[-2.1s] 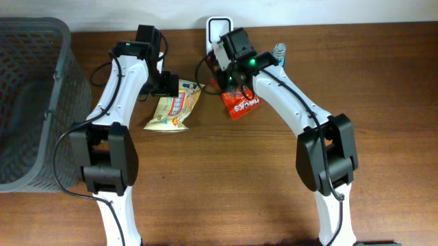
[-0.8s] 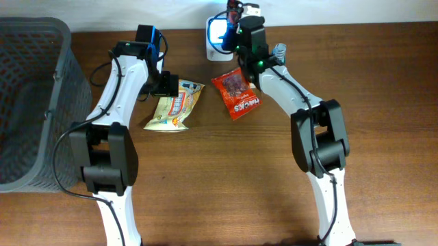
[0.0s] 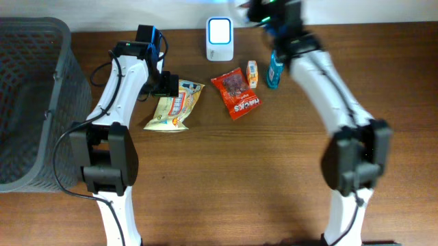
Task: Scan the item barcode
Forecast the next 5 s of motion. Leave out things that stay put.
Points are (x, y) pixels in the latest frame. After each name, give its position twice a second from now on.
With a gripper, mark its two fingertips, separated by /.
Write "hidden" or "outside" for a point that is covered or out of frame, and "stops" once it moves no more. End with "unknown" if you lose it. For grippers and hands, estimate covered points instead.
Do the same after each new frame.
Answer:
small dark red packet: (248, 8) (394, 48) hidden hidden hidden hidden hidden hidden hidden hidden hidden
robot's right gripper: outside (409, 40)/(409, 41) outside outside outside (297, 48)/(323, 61) (242, 77)/(275, 76) (232, 104)/(260, 109) (239, 109)/(259, 115) (242, 114)/(256, 118) (253, 124)/(264, 126)

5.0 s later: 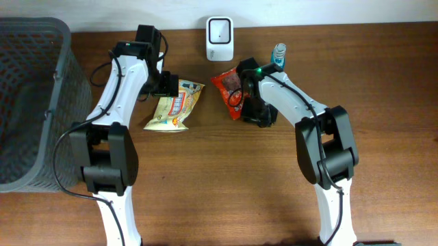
red Hacks candy bag: (235, 93) (235, 92) (236, 93) (243, 105) (240, 113) (237, 121) (234, 128) (233, 128) (230, 128) (229, 130) (229, 133)
robot's right gripper: (254, 124)/(264, 126) (241, 91)/(252, 94) (234, 80)/(234, 80) (247, 105)/(247, 105) (235, 133)/(235, 133) (231, 119)/(262, 108) (207, 145)/(232, 129) (223, 145)/(237, 137) (231, 136)/(231, 136) (215, 131)/(229, 125) (211, 149)/(240, 138)

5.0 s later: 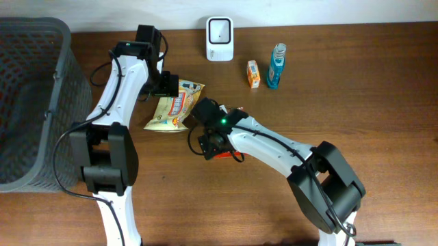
red Hacks candy bag: (229, 133) (230, 130) (221, 131) (207, 135) (221, 133) (235, 131) (235, 129) (235, 130) (246, 131) (249, 132) (250, 133)
robot's right gripper: (211, 149)/(240, 138) (219, 146)/(239, 140) (231, 141)/(232, 141) (207, 144)/(208, 144) (212, 152)/(212, 152) (245, 136)/(266, 141) (245, 122)/(250, 122) (244, 129)/(245, 129) (256, 116)/(257, 116) (244, 127)/(244, 127) (245, 121)/(245, 121)

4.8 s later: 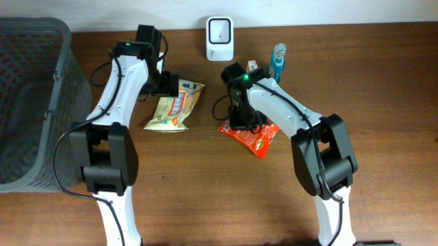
red Hacks candy bag: (250, 133) (250, 133) (241, 126) (237, 140) (237, 140) (237, 140) (237, 140) (234, 141) (230, 141) (225, 141) (220, 141)
robot's right gripper: (246, 129)/(246, 129) (248, 127)/(248, 127) (237, 126)/(237, 126) (234, 142)/(234, 142) (237, 131)/(267, 122) (248, 134)/(278, 128) (241, 142)/(268, 137) (240, 141)/(266, 140) (245, 137)/(248, 137) (241, 130)/(247, 130) (221, 135)/(244, 133)

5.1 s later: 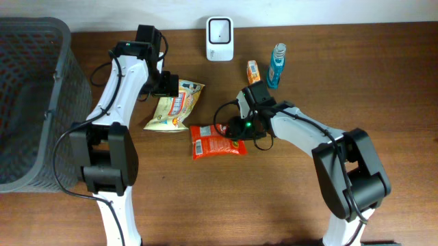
red Hacks candy bag: (218, 141) (232, 133) (290, 123) (296, 132) (299, 129) (299, 125) (269, 118) (214, 117) (238, 126) (247, 129) (248, 130)
robot's right gripper: (227, 135)/(240, 134) (246, 127)/(246, 127) (300, 102)/(301, 102) (308, 116)/(309, 116) (269, 134)/(292, 130) (291, 131)/(291, 131) (256, 114)/(256, 113) (205, 115)/(205, 115) (253, 119)/(261, 124) (272, 114)/(288, 115) (243, 124)/(260, 122)

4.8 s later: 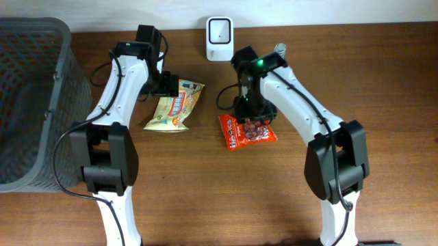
red Hacks candy bag: (247, 129) (248, 131) (250, 133) (250, 135) (249, 136) (246, 132) (231, 102) (224, 58) (227, 26) (221, 30) (225, 12)
robot's right gripper: (243, 122)/(261, 119) (244, 128)/(260, 126) (253, 127)/(253, 127) (238, 127)/(268, 131) (243, 125)/(266, 143) (241, 128)/(253, 140) (240, 118)/(241, 119) (221, 58)/(221, 58) (229, 27)/(230, 28) (223, 35)/(223, 35) (231, 15)/(231, 15)

